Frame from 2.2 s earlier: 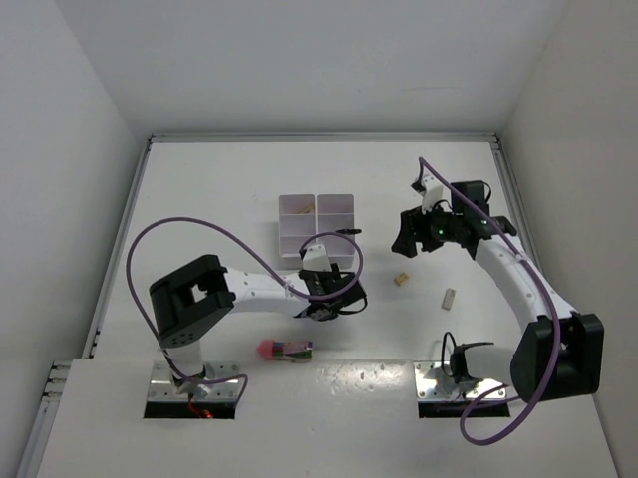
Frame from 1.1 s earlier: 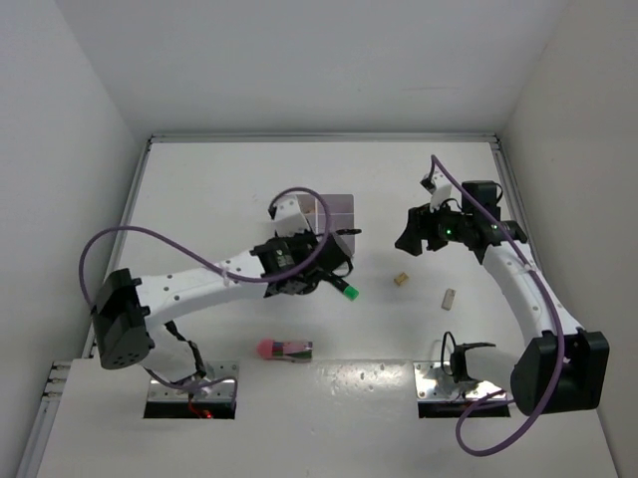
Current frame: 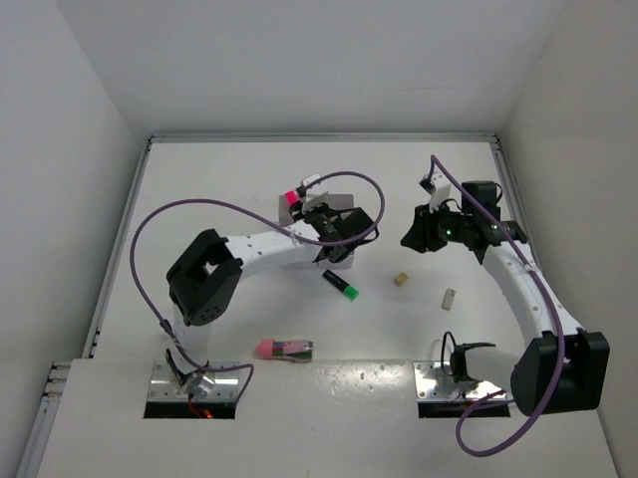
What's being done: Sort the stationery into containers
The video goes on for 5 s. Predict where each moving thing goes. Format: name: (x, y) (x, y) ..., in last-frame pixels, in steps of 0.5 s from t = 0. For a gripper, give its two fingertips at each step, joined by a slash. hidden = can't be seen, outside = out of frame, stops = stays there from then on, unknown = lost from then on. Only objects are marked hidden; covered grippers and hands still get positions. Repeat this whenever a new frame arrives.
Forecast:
pink highlighter: (294, 203) (295, 212) (293, 211) (291, 208) (291, 208) (291, 213) (291, 230) stops
robot's left gripper: (292, 208)/(299, 205) (293, 217)/(299, 213) (290, 214)/(296, 211) (287, 209)/(294, 205) (288, 211)/(295, 207) (285, 214)/(297, 207) (289, 211)/(306, 201) (241, 204)/(279, 195) (211, 221)/(249, 213) (208, 228)/(246, 221) (205, 229)/(244, 221)
robot's right gripper: (402, 241)/(407, 239) (402, 241)/(407, 239) (402, 241)/(407, 239) (401, 242)/(406, 239) (401, 242)/(406, 240) (401, 242)/(406, 240) (397, 251)/(404, 246) (364, 295)/(367, 274) (348, 301)/(356, 283) (345, 300)/(352, 285) (348, 301)/(352, 291)

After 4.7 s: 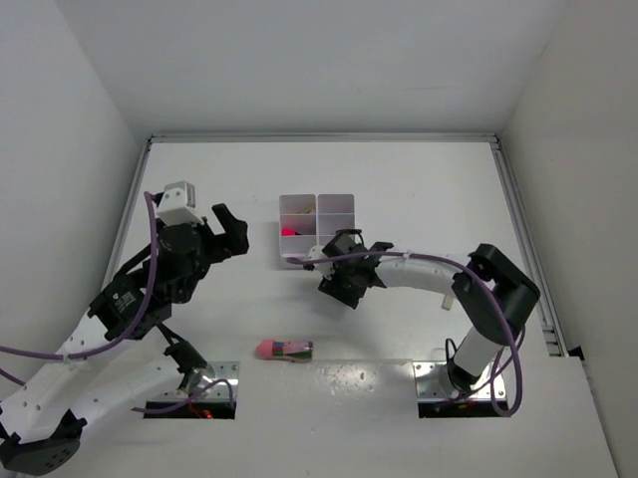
green highlighter: hidden (331, 290) hidden hidden hidden hidden hidden hidden hidden hidden (310, 229)
robot's left gripper: (206, 229)/(245, 222) (204, 229)/(243, 221) (202, 229)/(240, 221) (203, 231)/(241, 223) (204, 234)/(242, 226) (203, 235)/(241, 228) (201, 238)/(239, 231) (200, 239)/(238, 232) (201, 241)/(238, 234) (207, 241)/(237, 235) (253, 276)/(275, 273)
robot's right gripper: (347, 301)/(353, 286) (348, 300)/(350, 294) (344, 293)/(345, 287) (324, 241)/(326, 234) (326, 224)/(327, 217) (322, 222)/(322, 215) (321, 222)/(320, 215) (321, 222)/(318, 212) (312, 218)/(308, 204) (305, 211)/(305, 208) (336, 193)/(346, 182)

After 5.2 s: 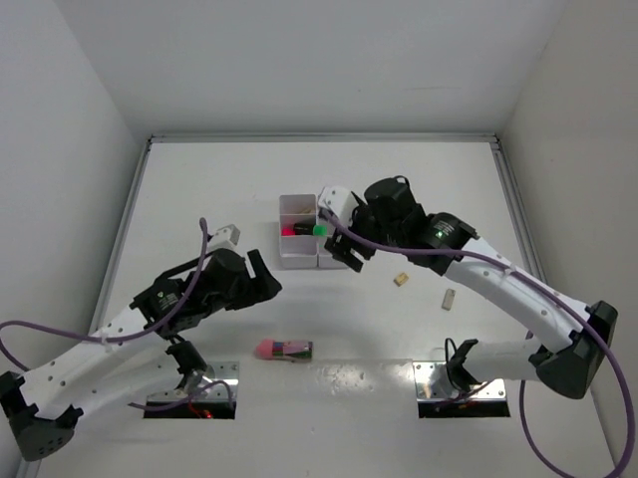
pink-capped pencil tube: (285, 350) (285, 350) (285, 350) (287, 345) (286, 336) (266, 295) hidden hidden (295, 243) stops
robot's left gripper: (255, 291)/(280, 284) (217, 264)/(235, 255) (134, 270)/(164, 243) (128, 271)/(158, 244) (127, 271)/(158, 245) (128, 271)/(158, 245) (131, 269)/(161, 242) stops
robot's right gripper: (334, 254)/(345, 227) (320, 309)/(319, 288) (271, 345)/(270, 314) (272, 356)/(274, 326) (273, 346)/(275, 332) (257, 281)/(260, 265) (284, 243)/(289, 229) (288, 231)/(294, 217) (284, 239)/(290, 226) stops

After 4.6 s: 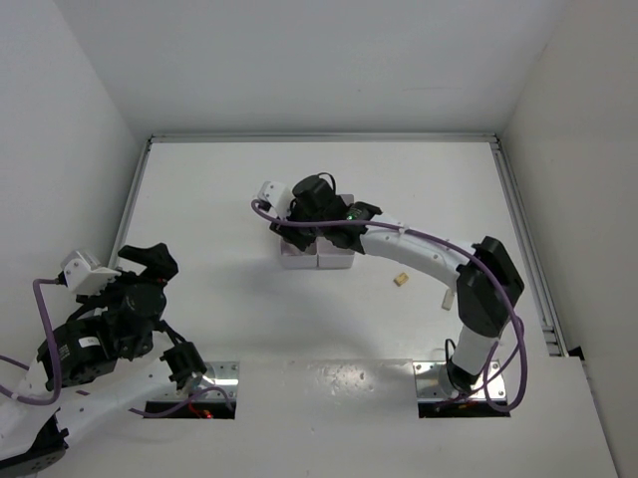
pink-capped pencil tube: (296, 242) (295, 242) (293, 242) (292, 241) (292, 240) (292, 241) (292, 243) (290, 245) (296, 252) (313, 285) (331, 321)
robot's left gripper: (134, 269)/(164, 243) (135, 269)/(164, 243) (135, 269)/(164, 243) (135, 269)/(164, 243) (135, 269)/(164, 243) (135, 269)/(164, 243) (135, 269)/(164, 243) (135, 269)/(164, 243) (136, 269)/(164, 243) (136, 269)/(164, 243) (148, 263)/(177, 242)
robot's right gripper: (287, 235)/(294, 222) (286, 236)/(292, 223) (281, 235)/(286, 223) (279, 236)/(285, 223) (276, 237)/(281, 224) (277, 237)/(281, 224) (289, 252)/(294, 235) (289, 248)/(293, 235) (293, 242)/(295, 237) (293, 243)/(294, 241) (293, 254)/(301, 229)

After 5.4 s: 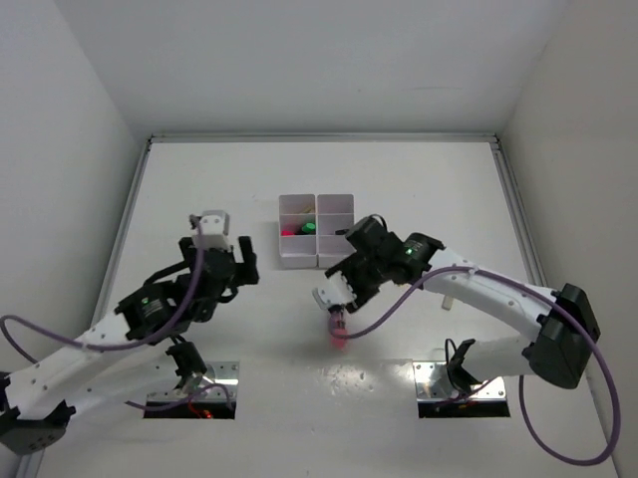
pink-capped pencil tube: (337, 321) (332, 321) (325, 321) hidden hidden hidden hidden (308, 224) (305, 226) (306, 230) (305, 238)
robot's left gripper: (218, 254)/(255, 254) (234, 253)/(272, 259) (233, 252)/(271, 257) (230, 254)/(269, 258) (230, 255)/(268, 258) (227, 254)/(265, 257) (218, 253)/(257, 253) (152, 246)/(187, 226) (135, 256)/(167, 235) (137, 259)/(170, 239) (135, 262)/(167, 242)
robot's right gripper: (348, 292)/(339, 276) (376, 321)/(343, 306) (353, 324)/(325, 317) (337, 319)/(309, 315) (322, 305)/(306, 303) (326, 299)/(309, 293) (316, 245)/(303, 232) (323, 218)/(309, 207) (318, 222)/(302, 213) (319, 227)/(303, 218) (319, 233)/(302, 223)

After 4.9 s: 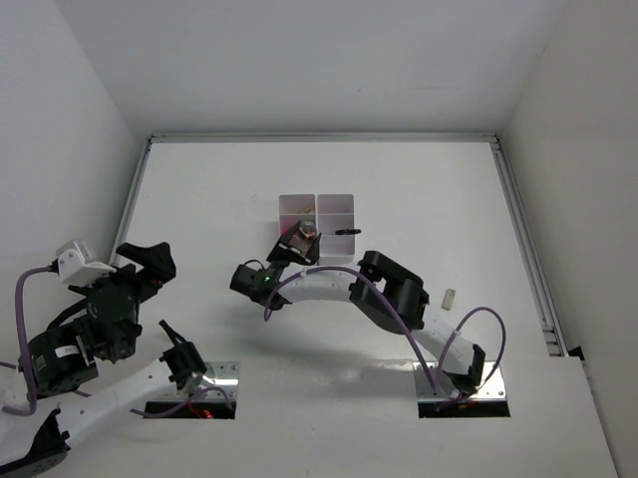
small tan eraser: hidden hidden hidden (401, 279) (401, 279) (401, 279) (401, 279) (401, 279) hidden (355, 240) (331, 259)
robot's left gripper: (135, 262)/(167, 242) (135, 263)/(167, 242) (155, 249)/(162, 246) (249, 242)/(284, 254) (317, 267)/(326, 274) (268, 240)/(299, 259) (256, 242)/(289, 259) (255, 240)/(288, 257) stops
robot's right gripper: (318, 232)/(302, 223) (324, 236)/(298, 220) (289, 195)/(289, 195) (405, 155)/(411, 147) (402, 223)/(406, 220) (408, 284)/(404, 270) (409, 279)/(401, 267) (407, 281)/(399, 271) (402, 280)/(400, 278) (359, 242)/(358, 239) (338, 260)/(337, 256)

